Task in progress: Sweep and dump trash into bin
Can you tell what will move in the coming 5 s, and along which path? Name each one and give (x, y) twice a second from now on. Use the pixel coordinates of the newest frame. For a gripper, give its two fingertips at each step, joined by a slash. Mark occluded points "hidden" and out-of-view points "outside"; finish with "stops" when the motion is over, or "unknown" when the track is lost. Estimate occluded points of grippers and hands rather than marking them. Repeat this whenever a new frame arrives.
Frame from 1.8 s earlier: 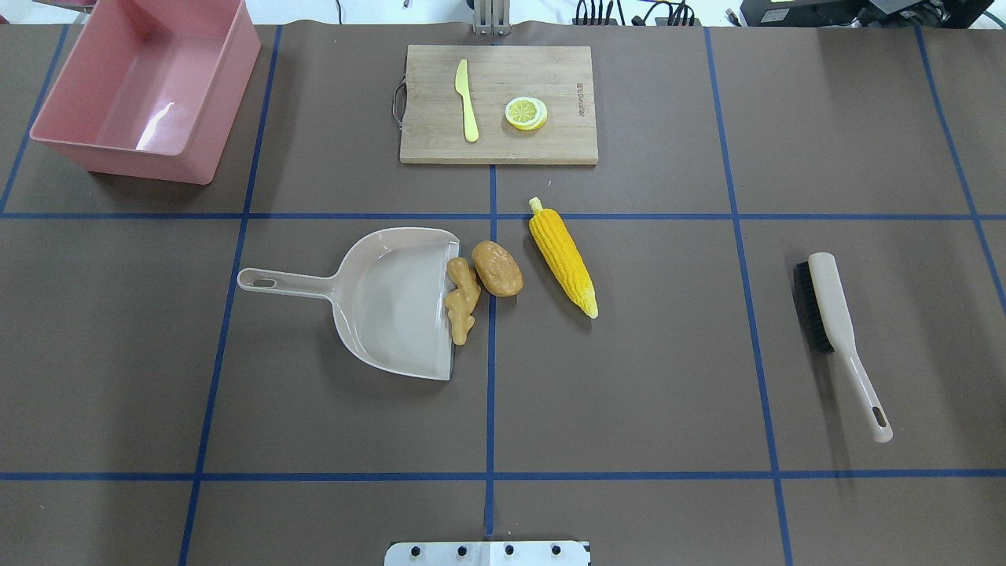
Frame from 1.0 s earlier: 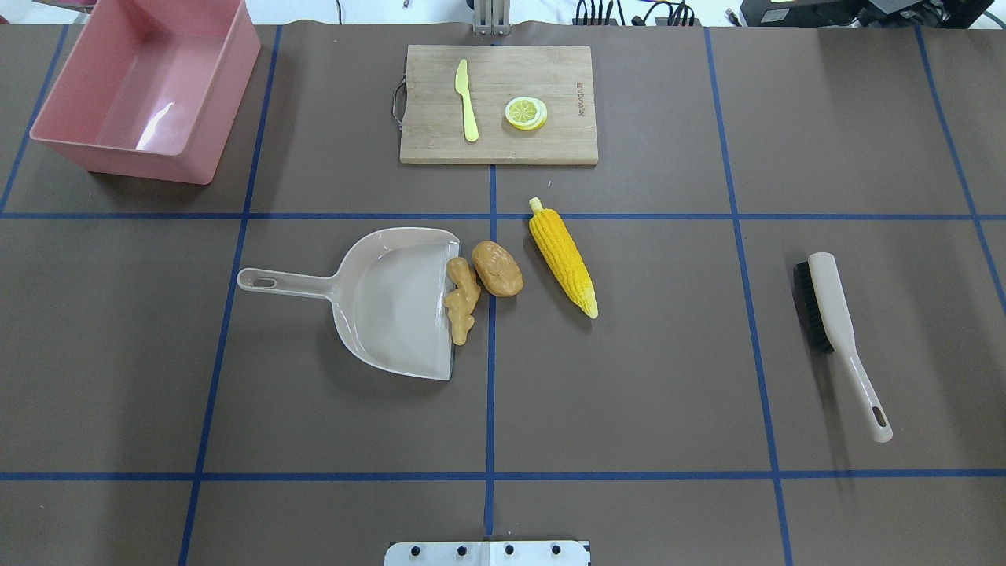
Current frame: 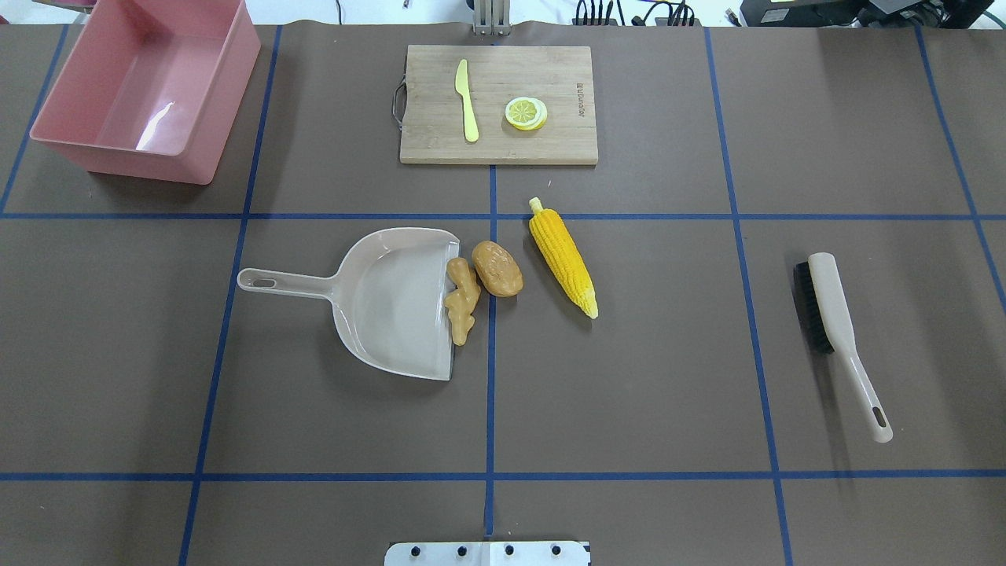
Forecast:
robot's left gripper: outside outside outside (130, 210)/(141, 270) (190, 244)/(194, 308) (220, 241)/(221, 300) (255, 229)/(255, 287) (295, 241)/(296, 295) (311, 266)/(313, 317) (316, 274)/(311, 325) (299, 269)/(290, 320)
robot's right gripper: outside outside outside outside (905, 230)/(973, 234) (862, 299)/(926, 296) (837, 334)/(900, 329) (810, 362)/(870, 355) (815, 377)/(874, 372) (826, 394)/(882, 392) (838, 401)/(880, 398)

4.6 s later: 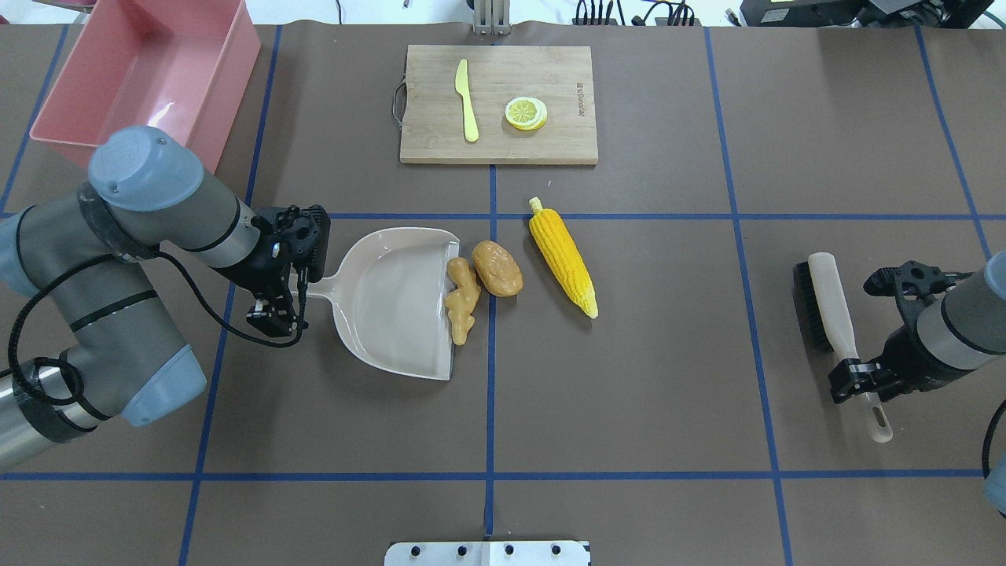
hand brush with black bristles: (838, 335) (838, 332) (839, 329) (835, 310) (824, 275) (789, 244) (720, 217) (657, 247) (608, 269) (564, 283) (522, 289)
yellow corn cob: (563, 259) (563, 259) (563, 259) (563, 259) (563, 259) (563, 259) (563, 259) (563, 259) (563, 259) (539, 265) (500, 270)
brown potato: (497, 269) (497, 269) (497, 269) (497, 269) (497, 269) (497, 269) (497, 269) (497, 269) (497, 269) (497, 269) (467, 271)
robot's left gripper: (310, 273)/(303, 324) (298, 268)/(289, 319) (296, 267)/(289, 317) (296, 268)/(290, 312) (291, 258)/(286, 302) (285, 258)/(280, 304) stops
robot's right gripper: (830, 397)/(879, 395) (839, 401)/(879, 399) (847, 400)/(865, 399) (854, 379)/(873, 379) (833, 347)/(853, 348) (811, 317)/(832, 311) (747, 280)/(766, 272) (696, 299)/(714, 291) (655, 312)/(672, 304) (609, 336)/(625, 329) (552, 363)/(569, 356)

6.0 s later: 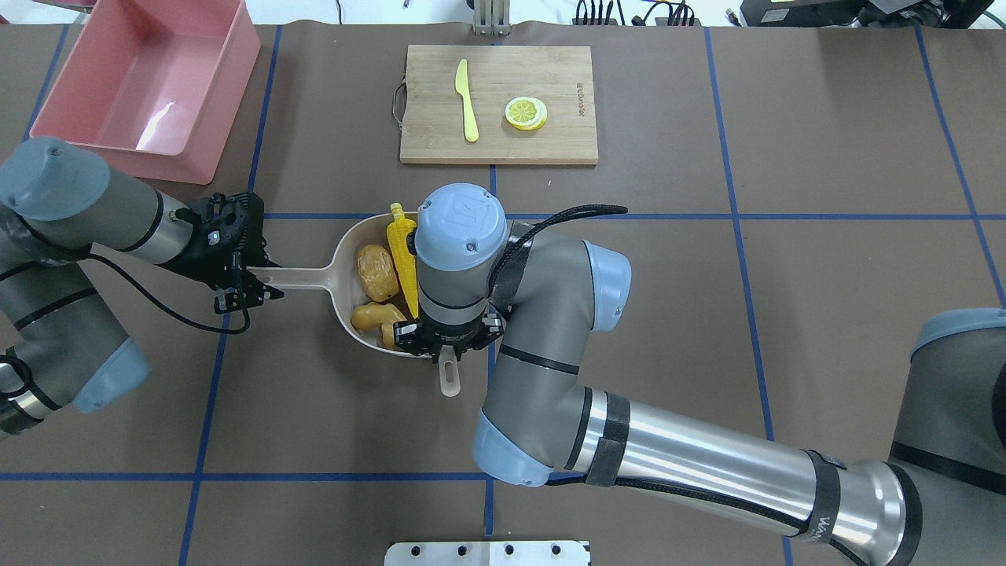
beige dustpan: (376, 285) (376, 284) (376, 281) (357, 259) (316, 214) (276, 169) (79, 97) (14, 88) (15, 69) (31, 44) (40, 45)
hand brush with black bristles: (443, 288) (438, 269) (471, 231) (545, 202) (666, 182) (787, 163) (854, 206) (919, 272) (958, 303) (978, 322) (979, 327)
yellow corn cob: (407, 263) (406, 263) (413, 263) (397, 241) (356, 196) (315, 151) (107, 73) (32, 65) (48, 52) (153, 52) (184, 41)
brown potato: (377, 272) (374, 270) (375, 268) (357, 248) (316, 207) (276, 166) (67, 95) (2, 90) (8, 64) (70, 22) (144, 78)
ginger root: (393, 324) (393, 323) (394, 322) (378, 301) (342, 259) (306, 216) (104, 139) (24, 117) (35, 98) (96, 68) (165, 118)
robot's left gripper: (280, 284)/(280, 287) (281, 284)/(281, 286) (281, 282)/(281, 284) (281, 280)/(281, 282) (282, 272)/(282, 273) (177, 208)/(177, 210) outside outside outside outside outside
robot's right gripper: (436, 359)/(454, 357) (403, 356)/(422, 356) (409, 316)/(430, 318) (542, 276)/(562, 278) (685, 260)/(706, 256) (813, 241)/(832, 234) (873, 285)/(893, 281) (936, 348)/(955, 346) (980, 383)/(999, 382) (997, 400)/outside (999, 404)/outside

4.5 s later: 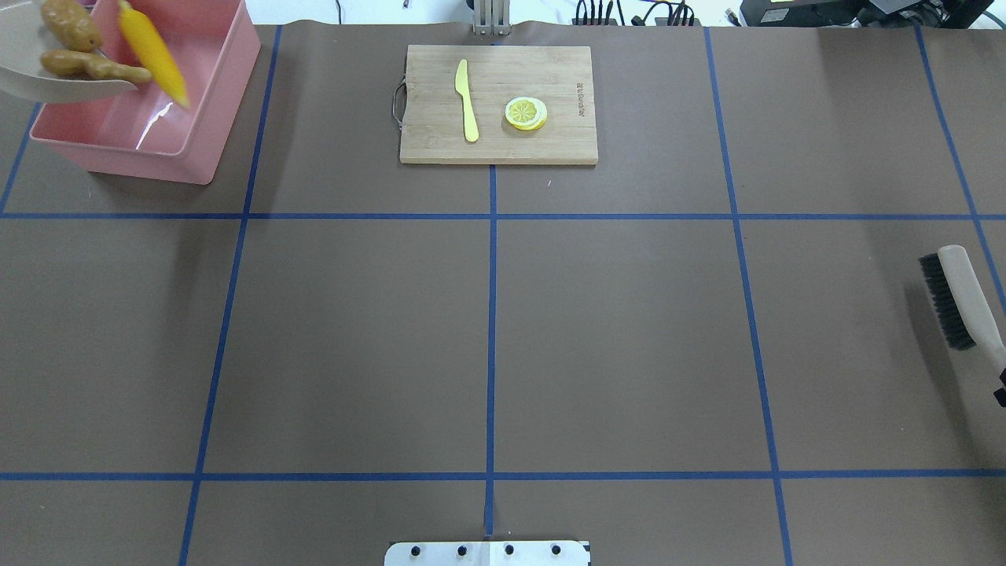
beige dustpan: (31, 44) (40, 46) (58, 19) (210, 136) (337, 249) (389, 323) (393, 325) stops
yellow corn cob: (153, 52) (184, 41) stops
brown potato: (69, 22) (144, 78) stops
ginger root: (96, 68) (165, 118) stops
robot's left gripper: outside outside outside (68, 127)/(68, 129) (243, 248)/(243, 250) (301, 300)/(299, 316) (296, 271)/(291, 334) (163, 219)/(172, 285) outside outside outside
robot's right gripper: (997, 400)/outside (999, 404)/outside (995, 405)/outside (995, 410)/outside (993, 413)/outside (981, 411)/outside (972, 382)/outside outside outside outside outside

